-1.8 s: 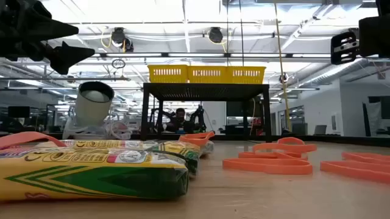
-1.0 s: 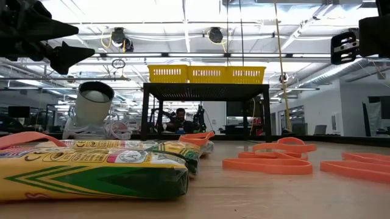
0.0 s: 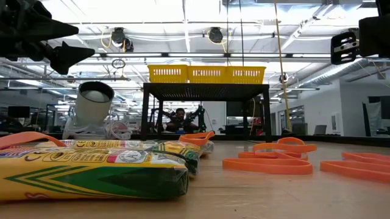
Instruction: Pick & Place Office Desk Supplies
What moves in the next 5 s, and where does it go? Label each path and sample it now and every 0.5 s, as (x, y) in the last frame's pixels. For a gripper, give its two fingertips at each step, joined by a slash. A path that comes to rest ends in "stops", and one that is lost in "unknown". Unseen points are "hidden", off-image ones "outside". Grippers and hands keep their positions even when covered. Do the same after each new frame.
robot's right gripper: (358, 36)/(358, 36) (358, 36)/(358, 36) (358, 35)/(358, 35) outside outside outside (316, 76)/(295, 86) (342, 136)/(323, 136) (354, 127)/(331, 129) (351, 138)/(334, 138) (359, 139)/(348, 139)

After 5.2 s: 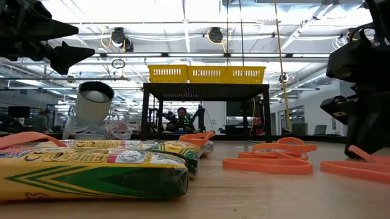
orange rubber band: (375, 158) (365, 143) (336, 102) (317, 60) (315, 18) (230, 18) (212, 29) (229, 51) (234, 68) hidden hidden
robot's right gripper: (357, 140)/(354, 140) (331, 116)/(331, 116) (295, 61)/(294, 61) (300, 30)/(299, 30) (272, 15)/(272, 15) (219, 16)/(219, 16) (213, 18)/(213, 18) (235, 49)/(235, 49) (243, 65)/(243, 65) (245, 66)/(249, 67) (245, 67)/(251, 68)

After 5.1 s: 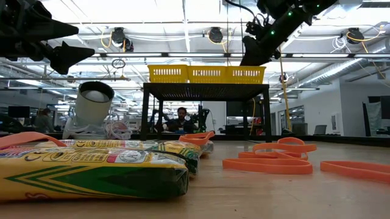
orange rubber band: (292, 148) (292, 148) (292, 148) (291, 147) (290, 145) (288, 144) (283, 143) (283, 139) (269, 95) (255, 51) (244, 7)
robot's right gripper: (245, 67)/(251, 68) (248, 40)/(252, 44) (270, 2)/(263, 15) (304, 63)/(296, 82) (305, 94)/(301, 114) (290, 102)/(287, 123) (282, 104)/(279, 120) (278, 111)/(278, 112) (260, 63)/(260, 63) (260, 15)/(260, 15) (246, 9)/(246, 9)

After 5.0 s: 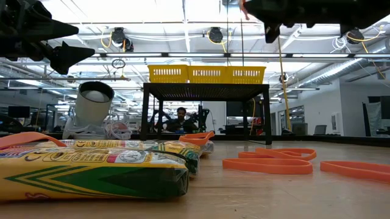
orange rubber band: (244, 7) (236, 36) (241, 59) hidden hidden hidden hidden hidden hidden hidden hidden
orange rubber band: (286, 154) (286, 154) (286, 154) (286, 154) (286, 154) (286, 154) (286, 154) (286, 153) (292, 152) (298, 150) (298, 147)
orange rubber band: (269, 156) (269, 156) (269, 156) (269, 156) (269, 156) (269, 156) (269, 156) (269, 156) (272, 152) (276, 153) (277, 153)
robot's right gripper: (246, 9)/(246, 9) (243, 28)/(243, 28) (247, 53)/(247, 53) (245, 60)/(248, 63) (241, 29)/(242, 37) (261, 33)/(256, 41) (290, 106)/(278, 109) (297, 136)/(284, 137) (302, 136)/(292, 135) (314, 146)/(311, 145) (304, 132)/(304, 132)

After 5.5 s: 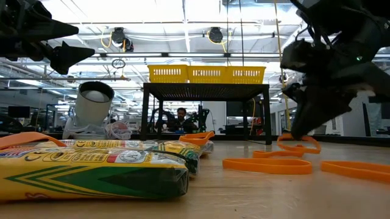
orange rubber band: (299, 144) (273, 99) (248, 54) (239, 42) (240, 52) (241, 59) (242, 63) hidden hidden hidden hidden
robot's right gripper: (293, 121)/(293, 121) (266, 66)/(266, 66) (249, 34)/(249, 34) (233, 28)/(233, 28) (244, 45)/(244, 45) (248, 55)/(248, 55) (247, 58)/(249, 58) (242, 49)/(247, 52) (250, 9)/(244, 19) (284, 89)/(272, 94) (307, 138)/(294, 138)

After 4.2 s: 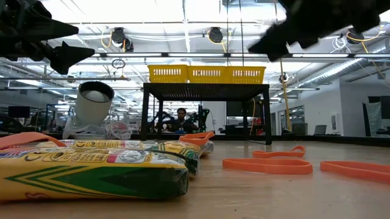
orange rubber band: (278, 153) (278, 153) (278, 154) (275, 153) (258, 114) (236, 65) (227, 42) (236, 54) (241, 60) hidden hidden
robot's right gripper: (263, 35)/(253, 45) (298, 127)/(286, 128) (309, 142)/(298, 142) (296, 142)/(296, 142) (262, 84)/(262, 84) (245, 40)/(245, 40) (243, 46)/(243, 46) (252, 59)/(252, 59) (252, 58)/(253, 58) (244, 50)/(248, 55) outside

